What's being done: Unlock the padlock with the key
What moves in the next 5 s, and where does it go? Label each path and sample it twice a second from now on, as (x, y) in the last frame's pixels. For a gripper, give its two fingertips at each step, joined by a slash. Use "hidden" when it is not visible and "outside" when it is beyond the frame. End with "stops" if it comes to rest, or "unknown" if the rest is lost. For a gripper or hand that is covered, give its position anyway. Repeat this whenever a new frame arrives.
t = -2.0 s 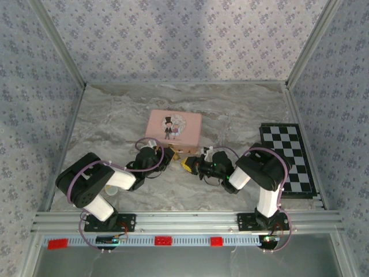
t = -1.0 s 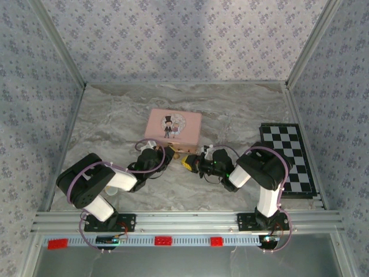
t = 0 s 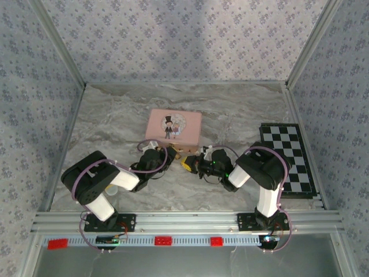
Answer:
brass padlock: (177, 155) (180, 155) (183, 155) (184, 155) (184, 155) (184, 155) (184, 155) (184, 155) (184, 155) (184, 155) (180, 157)
robot's left gripper: (176, 152)/(177, 150) (181, 154)/(182, 152) stops
robot's right gripper: (182, 161)/(182, 161) (181, 159)/(181, 159) (184, 160)/(184, 160) (184, 160)/(184, 161) (186, 158)/(186, 159) (186, 158)/(186, 158) (187, 156)/(187, 156) (189, 154)/(190, 158) (185, 158)/(186, 161) stops

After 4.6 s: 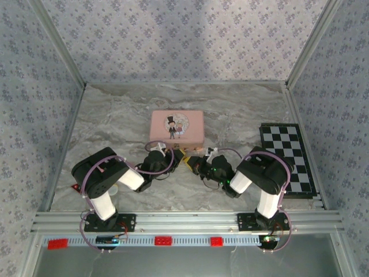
pink tin box: (178, 130) (176, 132) (174, 134) stops
brass padlock: (184, 155) (179, 157) (175, 160) (168, 161) (168, 162) (168, 162) (168, 162) (168, 161) (169, 161) (171, 160) (173, 160)
small silver key: (186, 160) (182, 163) (178, 165) (171, 167) (171, 168) (171, 168) (171, 168) (171, 168) (172, 167) (174, 166) (177, 166)
robot's left gripper: (184, 154)/(185, 153) (184, 155)/(184, 153) (174, 159)/(175, 157) (168, 160)/(169, 158) (168, 161)/(169, 159) (168, 161)/(169, 160) (168, 161)/(169, 160) (168, 161)/(169, 159) (168, 161)/(169, 159) (170, 158)/(171, 157) (173, 160)/(174, 159)
robot's right gripper: (186, 159)/(186, 159) (185, 158)/(186, 160) (189, 155)/(194, 158) (183, 174)/(190, 167) (171, 173)/(175, 166) (171, 171)/(174, 166) (170, 169)/(172, 166) (170, 168)/(172, 166) (170, 167)/(172, 165) (173, 165)/(173, 164) (175, 167)/(175, 167)

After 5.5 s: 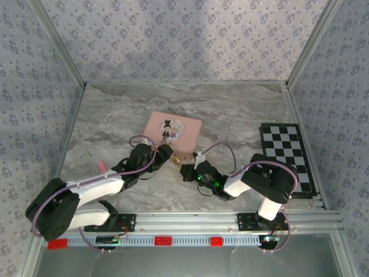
pink tin box: (172, 135) (172, 135) (171, 135) (170, 136) (171, 131) (174, 126) (174, 126) (174, 125) (174, 124) (175, 123) (180, 125)
brass padlock: (176, 160) (176, 160) (174, 160) (172, 159) (173, 156) (176, 153) (175, 153) (174, 153) (174, 152) (177, 149) (183, 152)
small silver key: (179, 166) (179, 166) (178, 166) (175, 166) (175, 162) (176, 160) (176, 160) (174, 160) (174, 159) (177, 156) (182, 159)
robot's left gripper: (166, 157)/(172, 149) (148, 154)/(155, 146) (143, 149)/(153, 143) (135, 148)/(146, 142) (127, 151)/(138, 144) (129, 154)/(139, 147) (127, 153)/(139, 147) (127, 155)/(139, 150) (127, 155)/(139, 150) (128, 157)/(140, 151) (145, 140)/(158, 134)
robot's right gripper: (181, 166)/(181, 166) (182, 166)/(182, 166) (198, 155)/(198, 155) (171, 160)/(177, 157) (172, 150)/(179, 147) (175, 149)/(181, 147) (175, 151)/(180, 151) (174, 148)/(177, 148) (175, 146)/(175, 146) (180, 144)/(180, 144) (187, 148)/(187, 148)

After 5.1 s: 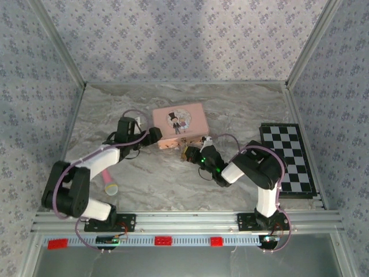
brass padlock: (184, 153) (181, 152) (178, 149) (178, 148) (179, 148) (183, 146) (186, 144) (191, 142) (197, 139) (198, 149) (199, 159)
small silver key: (182, 160) (179, 159) (173, 153) (173, 153) (174, 153) (177, 151) (181, 149) (185, 147) (191, 144) (193, 155) (196, 166)
robot's left gripper: (147, 139)/(160, 134) (156, 134)/(167, 130) (157, 134)/(167, 129) (156, 133)/(167, 128) (156, 133)/(167, 129) (161, 135)/(171, 130) (161, 135)/(171, 131) (161, 135)/(171, 131) (161, 136)/(171, 131) (152, 143)/(164, 139) (141, 157)/(154, 155)
robot's right gripper: (187, 148)/(187, 148) (184, 148)/(185, 148) (181, 145)/(183, 146) (182, 144)/(183, 144) (184, 144)/(184, 144) (188, 143)/(188, 143) (191, 141)/(191, 141) (196, 139)/(196, 139) (200, 135)/(200, 135) (203, 144)/(203, 144) (202, 157)/(202, 157)

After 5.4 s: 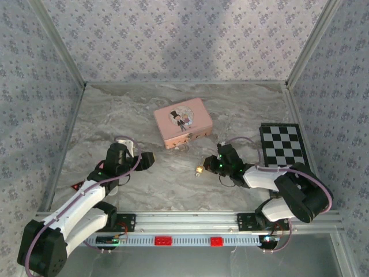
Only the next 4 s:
robot's left gripper: (139, 157)/(152, 155) (137, 158)/(151, 156) (120, 145)/(140, 140) (101, 134)/(123, 130) (94, 147)/(115, 143) (105, 138)/(126, 138) (103, 133)/(122, 131) stops
robot's right gripper: (205, 162)/(205, 162) (208, 163)/(211, 165) (222, 147)/(227, 149) (248, 136)/(260, 137) (252, 141)/(264, 142) (249, 139)/(262, 140) (248, 137)/(260, 137) (246, 133)/(265, 133) (246, 133)/(265, 133)

